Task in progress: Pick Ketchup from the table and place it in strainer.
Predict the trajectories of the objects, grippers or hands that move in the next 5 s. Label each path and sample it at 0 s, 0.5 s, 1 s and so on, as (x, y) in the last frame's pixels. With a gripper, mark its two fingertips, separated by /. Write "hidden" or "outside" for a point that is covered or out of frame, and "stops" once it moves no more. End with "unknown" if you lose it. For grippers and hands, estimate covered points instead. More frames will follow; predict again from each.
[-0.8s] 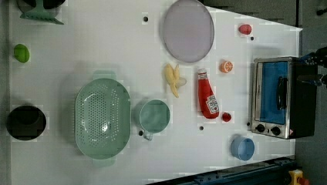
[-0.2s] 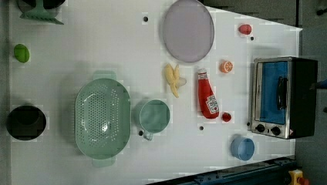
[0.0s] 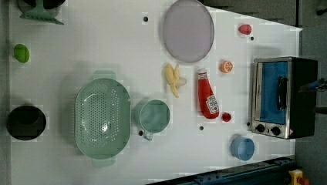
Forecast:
red ketchup bottle: (207, 96) (207, 96) (207, 96) (207, 95) (207, 95) (215, 95) (241, 90) (245, 83) (176, 104) (113, 121) (99, 121)
black two-finger gripper: (299, 90)/(314, 110) (246, 95)/(264, 104) (225, 98)/(243, 98) (212, 97)/(228, 97) (203, 101)/(218, 100) (207, 103)/(221, 101) (232, 99)/(247, 99) (232, 93)/(250, 95) (162, 117)/(180, 118) (105, 139)/(126, 139) (134, 127)/(155, 130)

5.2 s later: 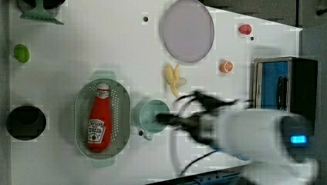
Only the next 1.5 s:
black two-finger gripper: (156, 118)/(176, 123) (256, 83)/(273, 106) (284, 88)/(297, 112) (292, 90)/(302, 115)

